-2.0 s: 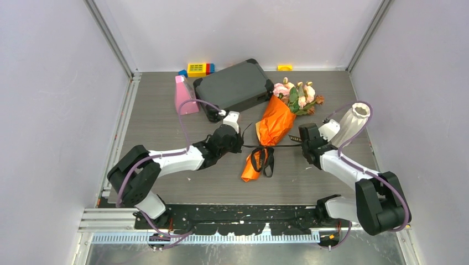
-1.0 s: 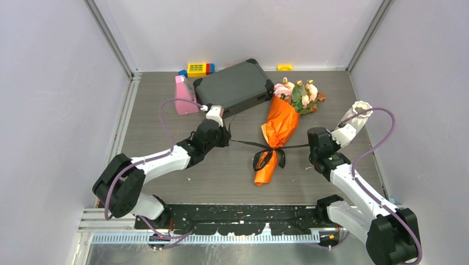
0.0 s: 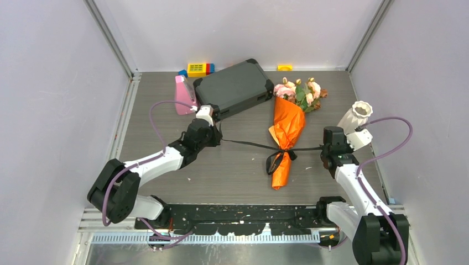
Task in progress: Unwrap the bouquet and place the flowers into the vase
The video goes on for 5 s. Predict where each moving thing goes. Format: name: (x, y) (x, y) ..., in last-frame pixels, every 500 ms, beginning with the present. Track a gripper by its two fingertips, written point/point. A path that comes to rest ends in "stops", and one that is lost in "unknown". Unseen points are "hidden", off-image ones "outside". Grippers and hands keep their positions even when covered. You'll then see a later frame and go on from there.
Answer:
black ribbon with gold lettering: (276, 150) (278, 150) (279, 150) (272, 149) (265, 148) (261, 149) (260, 150) (261, 150) stops
robot's left gripper: (220, 134)/(221, 134) (215, 133)/(216, 133) (210, 134)/(211, 134) (203, 134)/(204, 133) (196, 134)/(197, 134) (189, 135)/(189, 135) (185, 135)/(185, 135) (179, 136)/(180, 135) (172, 136)/(172, 136) (167, 137)/(168, 136) (165, 139)/(166, 138)
robot's right gripper: (339, 147)/(339, 147) (346, 149)/(346, 149) (351, 149)/(351, 149) (352, 149)/(352, 149) (352, 149)/(352, 149) (355, 149)/(355, 149) (358, 150)/(358, 150) (368, 152)/(368, 152) (381, 148)/(381, 148) (390, 149)/(390, 149) (399, 150)/(401, 157)

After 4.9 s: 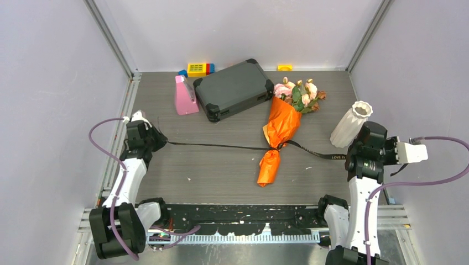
robot's left gripper: (165, 138)/(165, 138) (160, 144)/(175, 135) (193, 140)/(209, 138) (226, 154)/(242, 155) (251, 159)/(265, 160) (258, 163)/(268, 163) (262, 163)/(266, 163) (264, 163)/(265, 163) (264, 163)/(265, 163) (264, 163)/(264, 163) (258, 164)/(258, 164)
robot's right gripper: (401, 154)/(401, 154) (388, 129)/(396, 151) (367, 91)/(383, 108) (291, 98)/(307, 101) (281, 140)/(290, 142) (276, 147)/(281, 148) (275, 149)/(279, 150) (273, 150)/(277, 151) (273, 149)/(276, 150) (275, 148)/(275, 149) (281, 144)/(281, 144)

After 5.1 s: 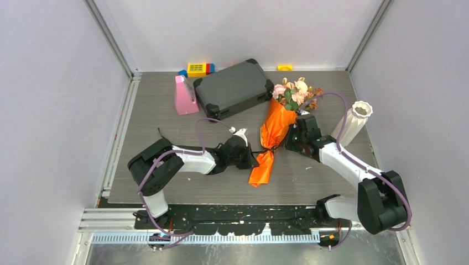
robot's right gripper: (281, 144)/(281, 144) (275, 152)/(277, 152) (271, 152)/(275, 153) (270, 152)/(274, 153) (270, 151)/(274, 152) (269, 151)/(273, 152) (267, 150)/(270, 151) (269, 148)/(269, 148) (277, 147)/(277, 147) (280, 147)/(280, 147) (276, 148)/(280, 149)

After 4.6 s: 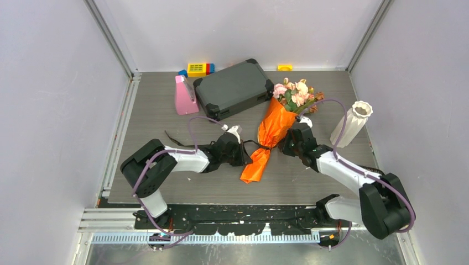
robot's right gripper: (280, 146)/(281, 147) (273, 150)/(277, 151) (269, 151)/(273, 152) (267, 150)/(271, 151) (266, 148)/(270, 149) (265, 147)/(269, 148) (264, 145)/(267, 146) (265, 146)/(265, 146) (272, 145)/(272, 145) (276, 146)/(276, 146) (282, 144)/(287, 146)

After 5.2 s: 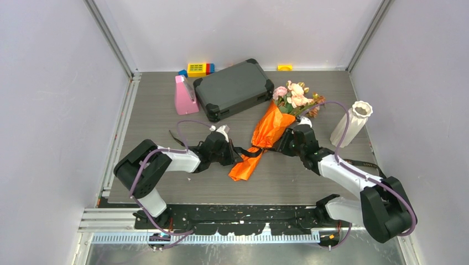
robot's left gripper: (242, 159)/(242, 159) (241, 159)/(242, 159) (241, 159)/(242, 159) (240, 159)/(241, 159) (234, 153)/(243, 152) (252, 148)/(260, 149) (253, 151)/(260, 152) (251, 154)/(258, 155) (252, 153)/(260, 154) stops
robot's right gripper: (274, 145)/(279, 146) (264, 147)/(267, 147) (261, 149)/(264, 149) (262, 147)/(262, 147) (265, 148)/(265, 148) (266, 152)/(266, 152) (268, 153)/(269, 153) (270, 158)/(272, 158) (267, 155)/(270, 155) (264, 152)/(267, 153) (268, 151)/(268, 151)

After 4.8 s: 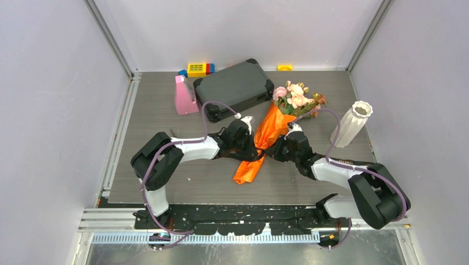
robot's left gripper: (256, 153)/(257, 153) (255, 153)/(256, 153) (250, 152)/(254, 152) (256, 142)/(262, 147) (263, 149)/(267, 156) (264, 150)/(266, 154) (265, 152)/(265, 153) (263, 152)/(263, 152) (248, 144)/(249, 144) (233, 148)/(239, 148) (244, 136)/(253, 142)
robot's right gripper: (266, 151)/(267, 151) (272, 155)/(272, 155) (275, 159)/(275, 159) (273, 159)/(273, 159) (273, 158)/(273, 158) (273, 159)/(273, 159) (273, 159)/(273, 159) (276, 160)/(276, 160) stops

